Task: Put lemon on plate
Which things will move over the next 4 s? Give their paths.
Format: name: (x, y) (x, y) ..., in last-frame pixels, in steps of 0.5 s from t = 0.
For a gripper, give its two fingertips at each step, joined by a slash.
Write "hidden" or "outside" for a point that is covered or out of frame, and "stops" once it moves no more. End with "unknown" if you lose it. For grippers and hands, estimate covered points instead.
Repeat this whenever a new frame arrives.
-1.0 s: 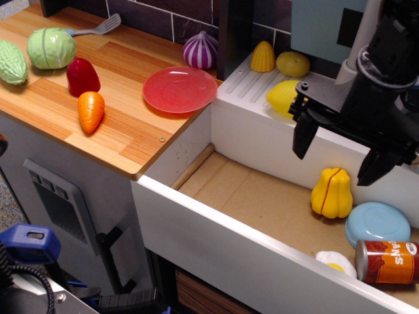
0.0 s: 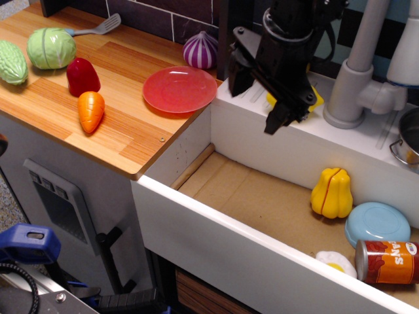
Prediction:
yellow lemon: (295, 99) (295, 99) (295, 99) (295, 98) (294, 97) (287, 96) (254, 85) (214, 72) (178, 77)
black robot gripper: (233, 96)/(268, 133) (266, 72)/(284, 112) (291, 76)/(297, 115) (294, 76)/(298, 114) (290, 79)/(293, 118) (284, 85)/(290, 120) (250, 77)/(256, 110) (209, 66)/(213, 96) (186, 58)/(190, 91)

